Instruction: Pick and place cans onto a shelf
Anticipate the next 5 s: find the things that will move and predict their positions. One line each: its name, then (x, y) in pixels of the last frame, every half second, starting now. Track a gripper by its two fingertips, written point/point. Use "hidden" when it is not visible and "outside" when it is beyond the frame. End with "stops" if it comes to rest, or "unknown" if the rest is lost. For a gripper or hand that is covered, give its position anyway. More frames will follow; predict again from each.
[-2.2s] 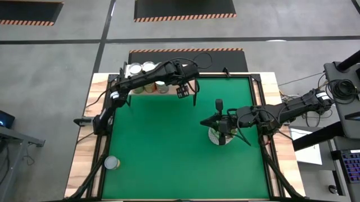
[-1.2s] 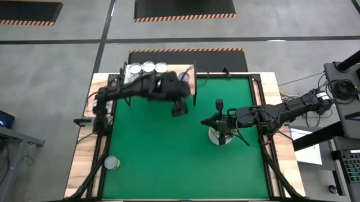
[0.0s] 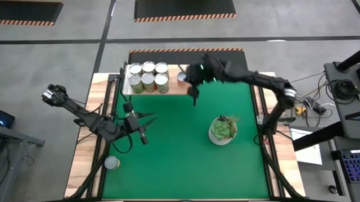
small red can: (183, 80) (183, 80) (183, 79) (183, 73) hidden (183, 72) stops
small green and yellow can: (112, 163) (112, 163) (112, 163) (112, 163) (112, 163) (112, 163) hidden hidden (147, 158) stops
robot's left gripper: (155, 113)/(157, 116) (153, 112)/(153, 112) (153, 113)/(153, 113) (153, 113)/(153, 113) (152, 120)/(152, 120) (123, 158)/(123, 158) (111, 168)/(111, 168) (113, 164)/(113, 164) (139, 160)/(139, 160) (144, 158)/(148, 161) (140, 155)/(153, 163)
robot's right gripper: (183, 80)/(183, 80) (178, 73)/(178, 73) (180, 75)/(180, 75) (181, 69)/(181, 69) (180, 74)/(180, 74) (183, 115)/(183, 115) (187, 131)/(187, 131) stops

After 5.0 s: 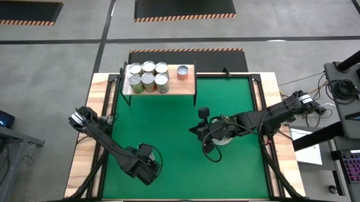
small green and yellow can: (149, 159) hidden hidden (169, 141) (179, 114) hidden hidden hidden hidden hidden (185, 85)
robot's left gripper: (140, 155)/(153, 163) (142, 153)/(154, 160) (145, 153)/(153, 159) (162, 137)/(169, 146) (174, 107)/(180, 117) (179, 85)/(187, 93) (180, 81)/(187, 89) (181, 79)/(189, 88) (182, 78)/(189, 87) (182, 91)/(186, 102) (173, 124)/(174, 131)
robot's right gripper: (189, 130)/(189, 130) (189, 130)/(189, 130) (189, 131)/(189, 130) (198, 126)/(198, 126) (207, 118)/(207, 118) (209, 118)/(209, 118) (209, 118)/(209, 118) (209, 118)/(209, 118) (209, 118)/(209, 118) (209, 118)/(209, 118) (206, 110)/(206, 110)

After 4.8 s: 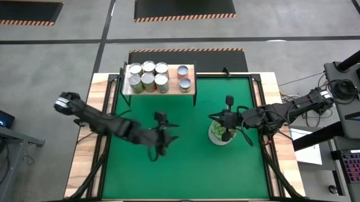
robot's left gripper: (179, 124)/(179, 133) (163, 119)/(163, 120) (158, 118)/(158, 118) stops
robot's right gripper: (207, 116)/(207, 116) (204, 96)/(204, 96) (192, 80)/(192, 80) (191, 79)/(191, 79) (193, 81)/(193, 81) (191, 79)/(191, 79) (188, 84)/(188, 84) (187, 89)/(187, 89) (187, 90)/(187, 90) (189, 82)/(189, 82) (182, 84)/(182, 84)

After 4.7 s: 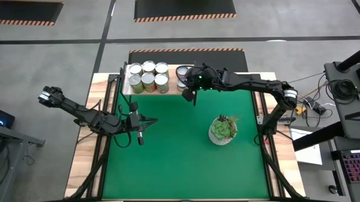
robot's left gripper: (157, 119)/(157, 119) (157, 119)/(157, 119) (157, 119)/(157, 119) (157, 119)/(157, 119) (157, 119)/(157, 119) (157, 119)/(157, 119) (157, 119)/(157, 119) (157, 119)/(157, 119) (138, 131)/(138, 131) (134, 129)/(134, 129) (138, 116)/(138, 116)
robot's right gripper: (183, 82)/(183, 82) (183, 83)/(183, 83) (183, 81)/(183, 81) (186, 81)/(186, 81) (185, 81)/(185, 81) (181, 83)/(181, 83) (181, 83)/(181, 82) (181, 81)/(181, 81) (181, 101)/(181, 101) (203, 117)/(203, 117) (211, 115)/(211, 115)

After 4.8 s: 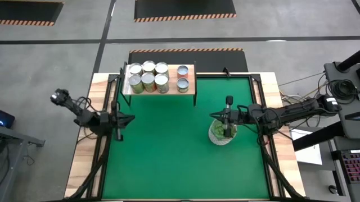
robot's left gripper: (134, 117)/(134, 117) (141, 115)/(141, 115) (142, 121)/(142, 121) (139, 123)/(139, 123) (140, 124)/(140, 124) stops
robot's right gripper: (209, 115)/(209, 115) (213, 115)/(213, 115) (220, 114)/(220, 114) (229, 109)/(229, 109) (234, 110)/(234, 110) (231, 112)/(231, 112) (229, 108)/(229, 108) stops

